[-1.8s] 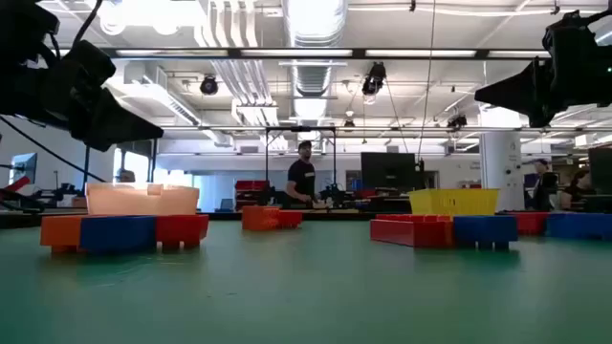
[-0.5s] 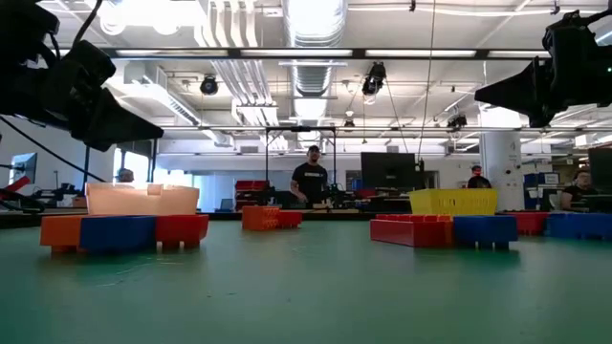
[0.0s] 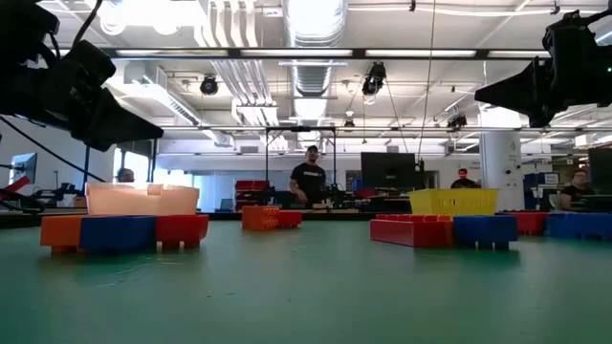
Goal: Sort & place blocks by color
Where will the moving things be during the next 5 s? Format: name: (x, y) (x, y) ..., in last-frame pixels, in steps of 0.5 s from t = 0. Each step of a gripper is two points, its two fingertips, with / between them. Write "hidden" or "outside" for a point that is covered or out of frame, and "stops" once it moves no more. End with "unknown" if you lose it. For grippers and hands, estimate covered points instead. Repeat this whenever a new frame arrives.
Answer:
robot's left gripper: (157, 139)/(157, 139) (157, 139)/(157, 139) (157, 139)/(157, 139) (157, 139)/(157, 139) (157, 139)/(157, 139) (157, 139)/(157, 139) (164, 114)/(164, 114) (164, 38)/(164, 38) (158, 18)/(158, 18) (162, 22)/(162, 22) (162, 22)/(162, 22)
robot's right gripper: (478, 111)/(478, 111) (478, 111)/(478, 111) (478, 111)/(478, 111) (478, 111)/(478, 111) (478, 111)/(478, 111) (478, 111)/(478, 111) (477, 109)/(477, 109) (476, 94)/(476, 95) (479, 34)/(479, 35) (462, 21)/(462, 22) (409, 14)/(409, 15)

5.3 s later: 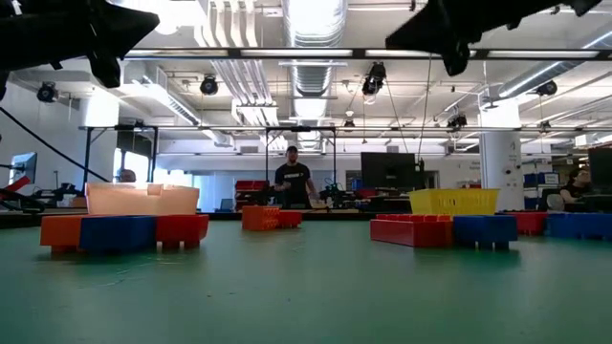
orange block: (425, 228) (425, 228) (425, 228) (425, 228) (426, 228) (428, 227) (428, 227) (428, 226) (428, 226) (410, 216) (359, 183)
robot's right gripper: (387, 45)/(387, 46) (416, 114)/(416, 115) (425, 164)/(430, 166) (457, 188)/(469, 187) (419, 204)/(419, 204) (408, 188)/(408, 188) (410, 182)/(425, 181) (403, 193)/(428, 191) (406, 228)/(434, 229) (406, 236)/(420, 236) (318, 172)/(329, 175)

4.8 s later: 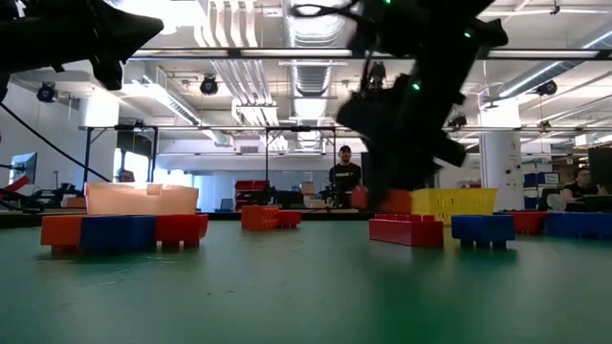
orange block: (382, 200) (326, 157) (293, 131) hidden hidden hidden hidden hidden hidden hidden hidden
robot's left gripper: (166, 29)/(166, 29) (167, 31)/(167, 31) (167, 30)/(167, 30) (167, 31)/(167, 31) (168, 32)/(168, 32) (170, 31)/(170, 31) (204, 23)/(204, 23) (268, 59)/(268, 59) (250, 158)/(250, 158) (251, 176)/(260, 176) (250, 211)/(273, 213)
robot's right gripper: (365, 205)/(377, 206) (293, 149)/(304, 153) (327, 151)/(337, 152) (429, 172)/(439, 168) (441, 186)/(455, 177) (416, 161)/(430, 154) (410, 126)/(413, 130) (443, 112)/(442, 117) (448, 107)/(447, 111) stops

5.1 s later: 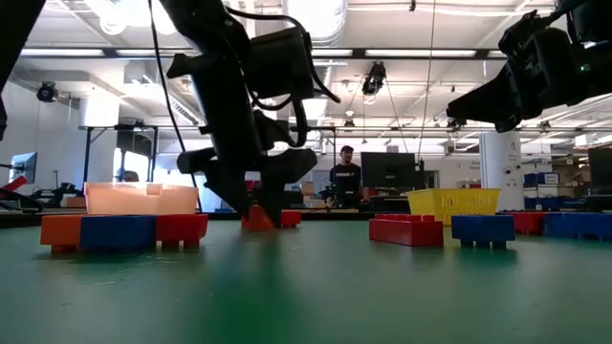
orange block: (256, 218) (256, 218) (316, 98) (337, 16) (339, 2) (358, 1) hidden hidden (447, 159) hidden hidden
robot's left gripper: (250, 216)/(273, 219) (259, 216)/(264, 217) (305, 109)/(309, 108) (313, 14)/(315, 8) outside outside outside (328, 47)/(343, 32) (291, 137)/(312, 132) (263, 180)/(280, 180) (257, 185)/(273, 188)
robot's right gripper: (449, 106)/(447, 111) (448, 106)/(447, 110) (452, 63)/(444, 77) outside/(456, 1) outside outside outside (364, 2)/(362, 10) (430, 140)/(436, 139) (431, 172)/(447, 169) (426, 159)/(442, 159)

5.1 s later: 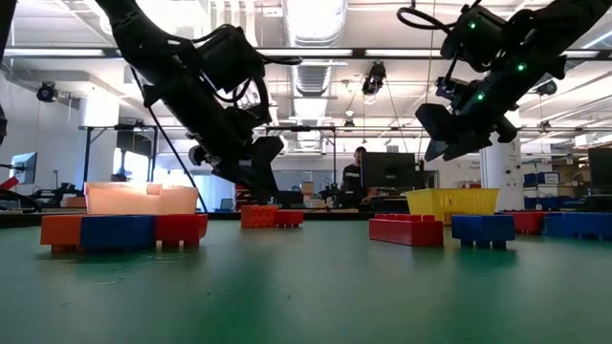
orange block: (261, 217) (261, 217) (263, 205) (292, 145) (342, 73) (370, 64) (400, 111) (431, 158) (441, 182) (437, 191) (434, 200)
robot's left gripper: (256, 187)/(272, 190) (252, 210)/(267, 215) (257, 209)/(262, 211) (296, 130)/(299, 131) (333, 66)/(336, 64) (359, 54)/(363, 51) (353, 69)/(363, 63) (307, 159)/(321, 160) (290, 181)/(305, 179) (279, 208)/(292, 214) (280, 214)/(287, 217)
robot's right gripper: (426, 159)/(441, 159) (426, 160)/(441, 159) (425, 161)/(440, 161) (393, 137)/(395, 144) (387, 44)/(377, 58) (376, 48)/(367, 62) (372, 51)/(368, 56) (433, 167)/(437, 165) (434, 175)/(449, 170) stops

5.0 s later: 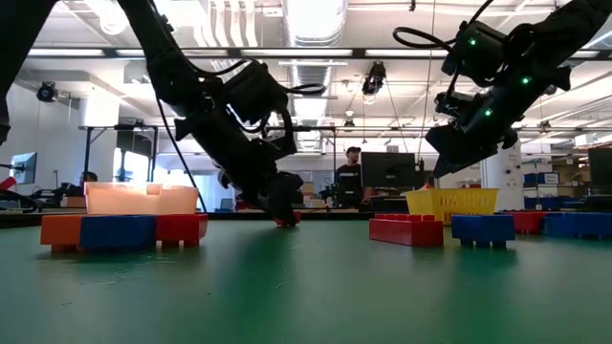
red block: (287, 219) (247, 176) (167, 154) hidden hidden hidden hidden hidden hidden hidden hidden
long red block: (406, 230) (406, 230) (406, 230) (406, 230) (406, 230) (406, 230) (406, 230) (405, 230) (374, 157) (353, 13) (358, 5)
robot's left gripper: (280, 214)/(287, 217) (236, 162)/(244, 165) (157, 155)/(169, 159) (149, 158)/(170, 164) (200, 129)/(218, 131) (223, 84)/(237, 78) (220, 78)/(233, 71) (222, 75)/(236, 66) (235, 59)/(246, 45) outside outside
robot's right gripper: (434, 176)/(448, 172) (434, 177)/(448, 172) (433, 177)/(447, 173) (430, 178)/(443, 175) (402, 130)/(412, 146) (415, 140)/(429, 151) (397, 202)/(423, 197) (402, 249)/(422, 237) (390, 163)/(393, 160) (357, 11)/(354, 26) outside/(355, 11)

